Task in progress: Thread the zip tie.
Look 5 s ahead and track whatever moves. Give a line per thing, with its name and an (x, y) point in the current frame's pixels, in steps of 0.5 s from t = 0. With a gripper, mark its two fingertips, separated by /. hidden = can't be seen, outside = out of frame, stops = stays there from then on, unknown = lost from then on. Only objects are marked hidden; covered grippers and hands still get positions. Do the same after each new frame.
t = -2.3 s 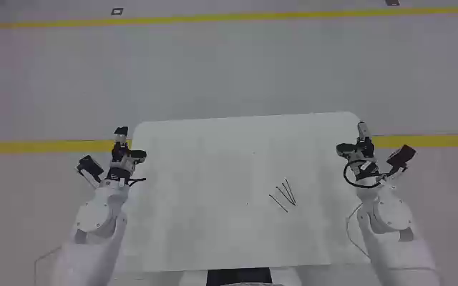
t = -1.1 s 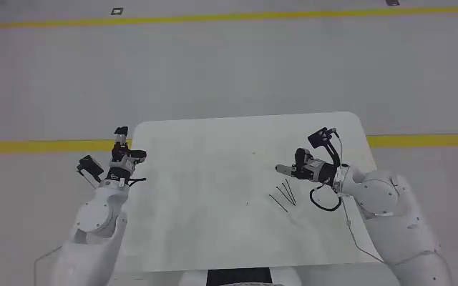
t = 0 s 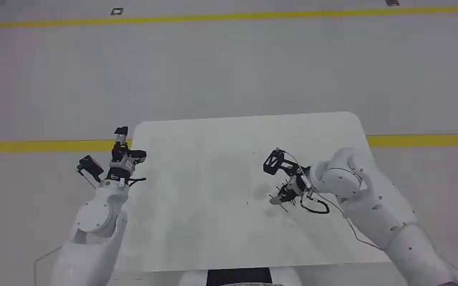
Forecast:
robot's right gripper: (271, 205)/(290, 174) (276, 212)/(298, 182) (273, 218)/(292, 188) (270, 220)/(289, 191) (271, 215)/(290, 187) (279, 207)/(287, 195) (281, 205)/(288, 195) (280, 200)/(284, 194) (280, 198)/(284, 193) (281, 197)/(282, 196) (282, 194)/(282, 193)

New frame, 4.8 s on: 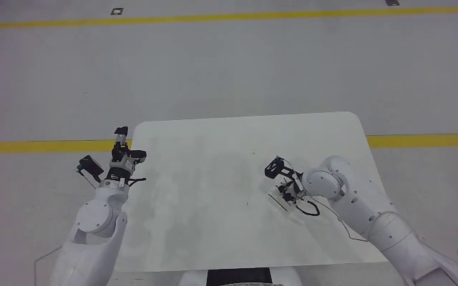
black zip tie: (283, 195) (285, 189) (282, 187) (276, 178) (275, 166) (277, 156) (277, 150) (276, 147) (274, 147) (271, 148) (269, 150)
robot's left gripper: (140, 152)/(123, 128) (140, 152)/(123, 128) (140, 152)/(123, 128) (163, 147)/(153, 125) (183, 143)/(176, 124) (207, 135)/(212, 126) (221, 130)/(233, 127) (238, 138)/(267, 163) (244, 139)/(273, 173) (247, 142)/(274, 180) (239, 138)/(268, 174)
robot's right gripper: (281, 196)/(282, 196) (284, 190)/(284, 189) (282, 191)/(282, 191) (274, 176)/(274, 175) (273, 169)/(273, 169) (278, 147)/(278, 147) (277, 149)/(277, 149) (276, 144)/(276, 144) (273, 145)/(273, 145) (271, 144)/(271, 144) (269, 146)/(269, 146)

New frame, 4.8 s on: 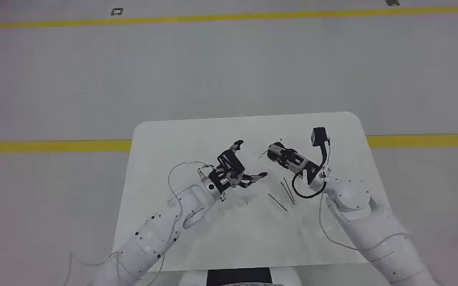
black zip tie: (270, 149) (268, 151) (268, 152) (267, 153) (265, 155) (265, 155) (261, 156) (255, 157) (255, 161) (253, 168) (255, 171)
robot's left gripper: (239, 138)/(267, 173) (240, 138)/(267, 170) (256, 152)/(259, 156) (259, 154)/(262, 158) (260, 156)/(262, 158) (261, 157)/(261, 158) (256, 156)/(256, 156) (251, 159)/(252, 159) (252, 161)/(252, 161) (251, 167)/(251, 167) (250, 170)/(251, 170)
robot's right gripper: (269, 146)/(269, 146) (267, 148)/(267, 149) (268, 150)/(268, 150) (266, 150)/(266, 151) (264, 152)/(264, 152) (263, 153)/(263, 153) (274, 149)/(277, 157) (283, 155)/(290, 158) stops

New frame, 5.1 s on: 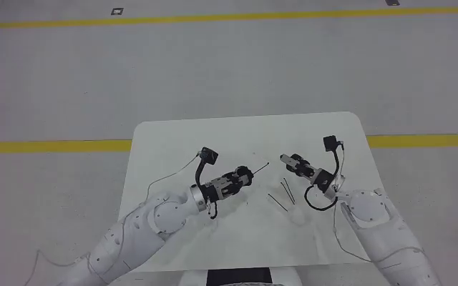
black zip tie: (256, 172) (250, 178) (252, 183) (256, 187) (257, 188) (257, 187) (252, 192) stops
robot's left gripper: (253, 172)/(253, 172) (245, 178)/(245, 178) (246, 185)/(246, 185) (252, 190)/(252, 190) (250, 188)/(250, 188) (251, 188)/(251, 188) (244, 193)/(244, 193) stops
robot's right gripper: (282, 156)/(289, 160) (284, 167)/(283, 174) (282, 174)/(274, 180) (283, 174)/(265, 186) (284, 173)/(262, 188) (281, 181)/(262, 197) (281, 181)/(262, 197) (279, 179)/(260, 196) (264, 184)/(259, 190) (260, 186)/(258, 189) (259, 188)/(258, 189)

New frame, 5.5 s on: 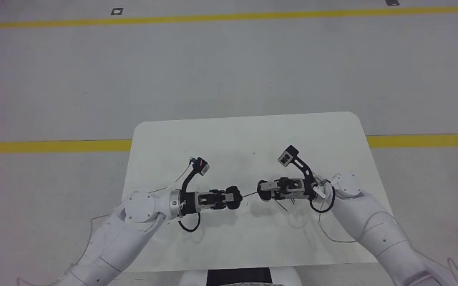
robot's left gripper: (242, 195)/(242, 195) (242, 195)/(242, 195) (242, 195)/(242, 195) (242, 195)/(242, 195) (245, 199)/(249, 196) (252, 202)/(252, 195) (257, 208)/(250, 191) (258, 203)/(253, 188) (259, 196)/(258, 189) stops

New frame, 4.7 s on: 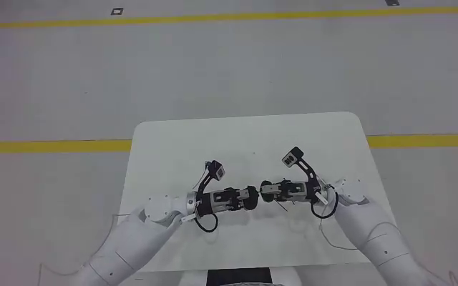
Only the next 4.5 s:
black zip tie: (250, 193) (249, 194) (249, 194) (248, 195) (248, 195) (247, 196) (244, 195) (240, 194) (245, 191) (249, 189)
robot's left gripper: (258, 195)/(258, 191) (258, 195)/(258, 192) (257, 195)/(257, 192) (257, 194)/(257, 193) (256, 193)/(256, 193) (256, 193)/(256, 193) (256, 195)/(256, 194) (252, 190)/(252, 190) (253, 190)/(253, 190) (261, 182)/(261, 182)
robot's right gripper: (260, 190)/(260, 191) (257, 192)/(257, 193) (257, 193)/(257, 194) (256, 194)/(256, 195) (256, 196)/(256, 196) (264, 188)/(257, 196) (279, 177)/(269, 190) stops

